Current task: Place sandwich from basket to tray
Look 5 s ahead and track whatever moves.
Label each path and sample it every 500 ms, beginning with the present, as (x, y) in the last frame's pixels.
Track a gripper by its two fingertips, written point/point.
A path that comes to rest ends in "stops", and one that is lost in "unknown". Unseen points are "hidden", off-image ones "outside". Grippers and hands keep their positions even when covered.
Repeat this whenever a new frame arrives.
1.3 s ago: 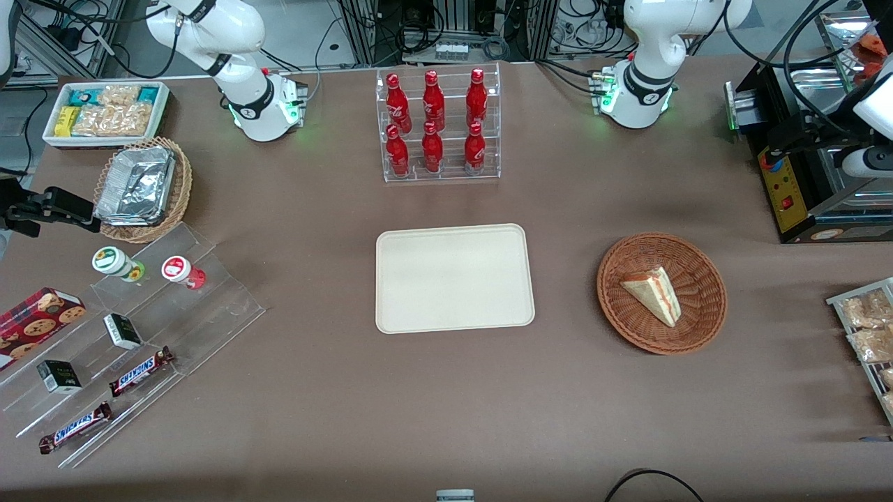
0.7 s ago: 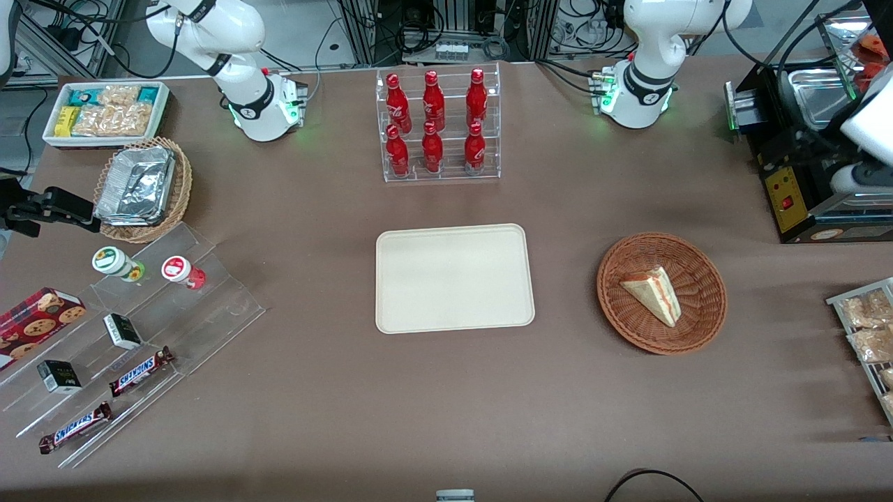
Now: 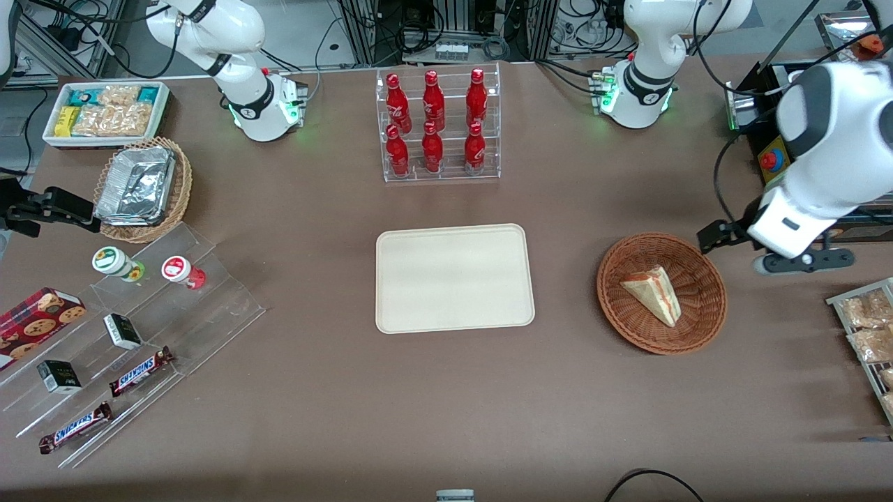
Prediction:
triangular sandwich: (654, 294) (654, 297) (654, 298) (654, 298) (654, 298) (654, 298) (641, 292) (617, 280) (582, 271) (496, 275) (456, 283)
gripper: (704, 250)/(752, 245) (657, 284)/(696, 270) (646, 294)/(682, 278) (640, 288)/(673, 271) (640, 293)/(672, 275) (644, 295)/(667, 281) (658, 284)/(668, 278) (663, 257)/(670, 254) (578, 246)/(587, 246) (496, 254)/(503, 254) (456, 269)/(463, 270)

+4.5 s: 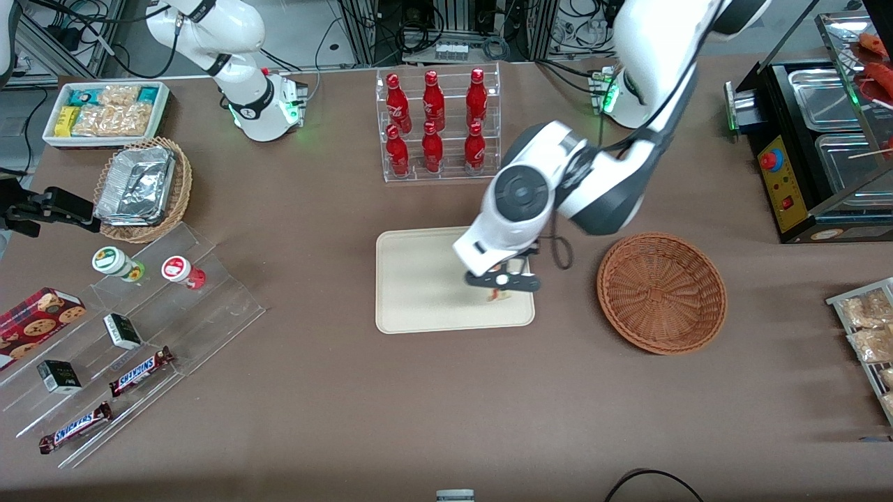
triangular sandwich: (495, 275) (456, 283) (450, 282) stops
gripper: (496, 254)/(503, 254) (456, 269)/(463, 270) (449, 270)/(456, 270) (446, 271)/(453, 271) (436, 271)/(459, 272) (445, 272)/(485, 271) (505, 267)/(553, 255) (620, 240)/(675, 225) (689, 205)/(748, 194) (728, 180)/(789, 174) (750, 168)/(811, 164)

